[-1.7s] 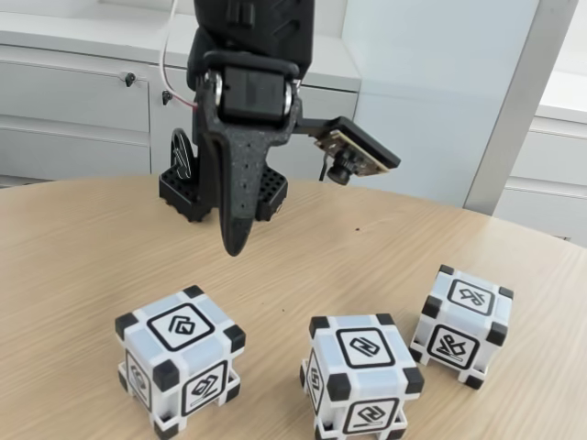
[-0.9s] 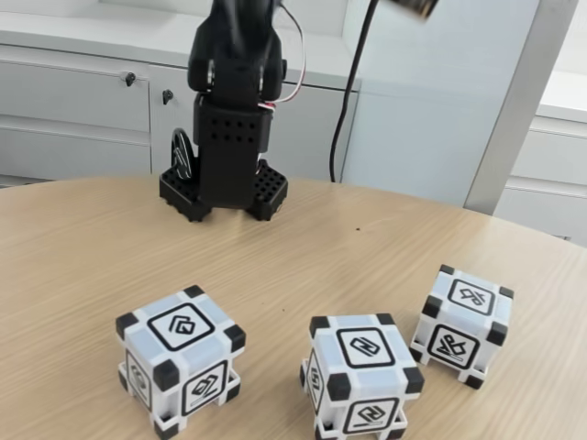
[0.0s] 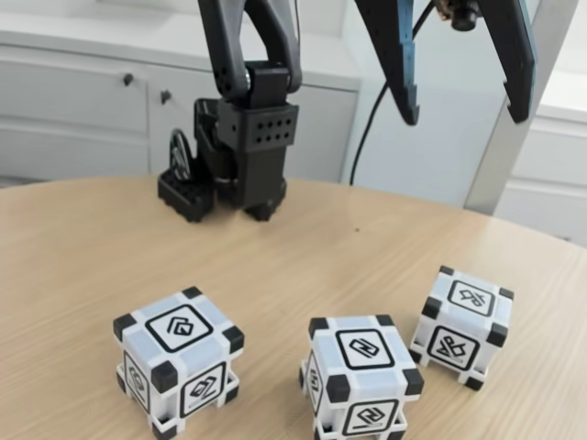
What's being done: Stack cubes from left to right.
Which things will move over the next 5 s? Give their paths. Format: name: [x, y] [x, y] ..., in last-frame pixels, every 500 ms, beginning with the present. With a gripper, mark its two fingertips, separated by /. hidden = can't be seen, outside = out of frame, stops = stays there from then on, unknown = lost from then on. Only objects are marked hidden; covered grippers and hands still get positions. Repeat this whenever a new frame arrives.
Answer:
black robot gripper: [412, 124]/[519, 122] [383, 195]/[507, 226] [410, 208]/[557, 237] [404, 239]/[542, 279] [396, 257]/[525, 303] [417, 283]/[553, 323] [414, 297]/[541, 337] [403, 307]/[518, 349] [412, 301]/[511, 340] [416, 298]/[504, 330] [415, 299]/[521, 336]

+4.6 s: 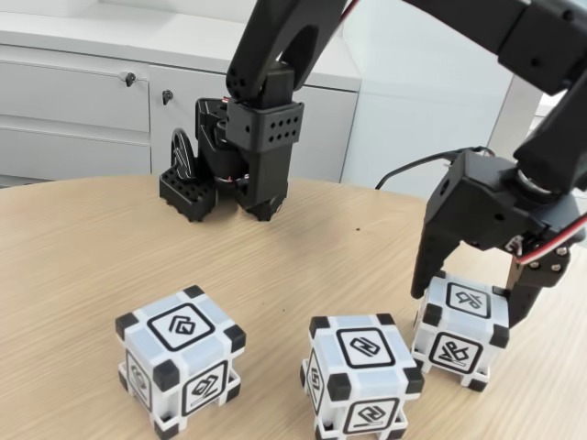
white cube with crossed symbol: [461, 330] [461, 330] [461, 330] [457, 329] [449, 326] [500, 279] [456, 254] [302, 269] [178, 267] [188, 251] [189, 254]
black robot gripper: [416, 298]/[502, 328] [415, 299]/[526, 337] [407, 304]/[520, 348] [404, 308]/[501, 352] [405, 309]/[489, 347] [447, 265]/[551, 297] [405, 245]/[517, 280] [276, 261]/[352, 310] [179, 268]/[202, 315] [181, 255]/[214, 298] [181, 258]/[216, 300]

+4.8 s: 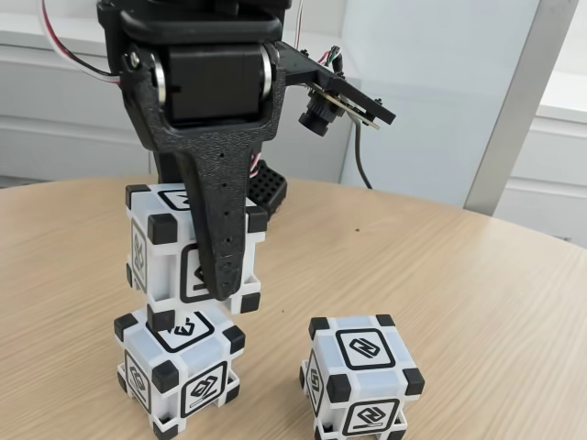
white cube with crossed symbol: [194, 254] [181, 255] [175, 281] [172, 298] [181, 281] stops
black robot gripper: [185, 258]/[223, 300] [174, 258]/[205, 301] [171, 283]/[196, 330] [170, 298]/[191, 348] [174, 283]/[205, 330] [174, 276]/[211, 339] [179, 226]/[238, 305] [214, 159]/[314, 176] [361, 156]/[499, 168] [422, 207]/[547, 250] [377, 269]/[449, 362]

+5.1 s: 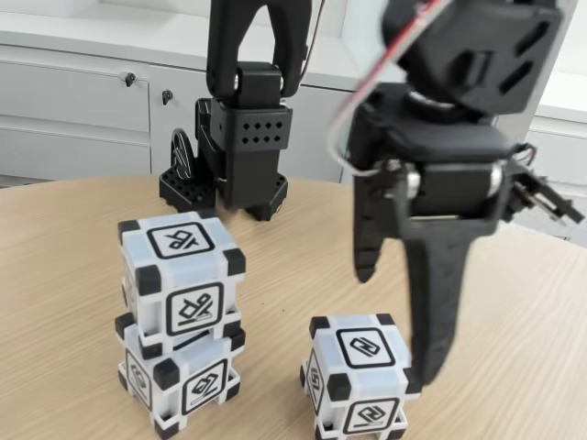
white cube with paperclip symbol: [360, 379] [360, 379] [360, 379] [357, 371] [352, 358] [361, 344] [436, 117] [377, 47] [280, 31] [199, 81] [205, 113]
black robot gripper: [364, 281]/[424, 385] [344, 298]/[396, 409] [333, 310]/[381, 424] [330, 321]/[371, 422] [326, 334]/[358, 413] [335, 322]/[365, 399] [379, 104]/[457, 121] outside outside [196, 86]/[174, 74] [202, 118]/[184, 129]

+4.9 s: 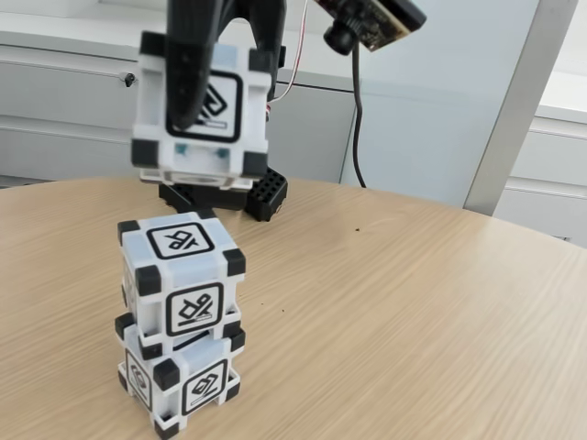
white cube with paperclip symbol: [205, 112] [208, 116] [209, 118] [208, 116] [173, 113] [155, 131] [180, 147] [198, 152] [200, 153] [181, 151] [161, 148]
black robot gripper: [202, 117]/[182, 127] [205, 123]/[188, 137] [206, 126]/[190, 141] [205, 125]/[189, 139] [173, 120]/[147, 133] [158, 136]/[129, 155] [179, 153]/[157, 175] [195, 157]/[178, 180] [197, 157]/[180, 180] [180, 155]/[159, 177] [163, 152]/[138, 173]

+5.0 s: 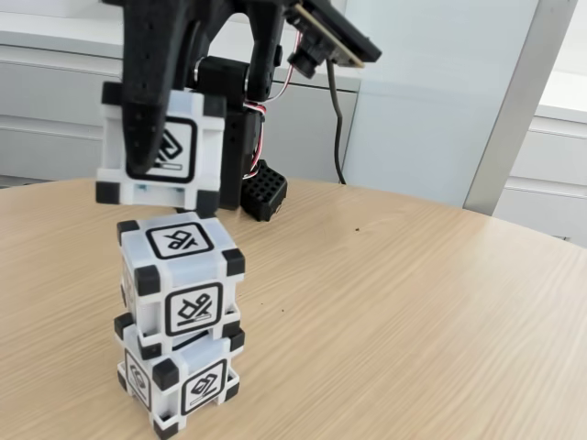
white cube with paperclip symbol: [161, 148] [171, 164] [181, 180] [185, 190] [181, 193] stops
black robot gripper: [163, 152]/[138, 173] [175, 154]/[155, 174] [187, 155]/[172, 175] [195, 155]/[182, 176] [201, 139]/[188, 156] outside outside [226, 116]/[224, 119] [228, 127]/[227, 131] [226, 169]/[224, 174] [220, 225]/[218, 232]

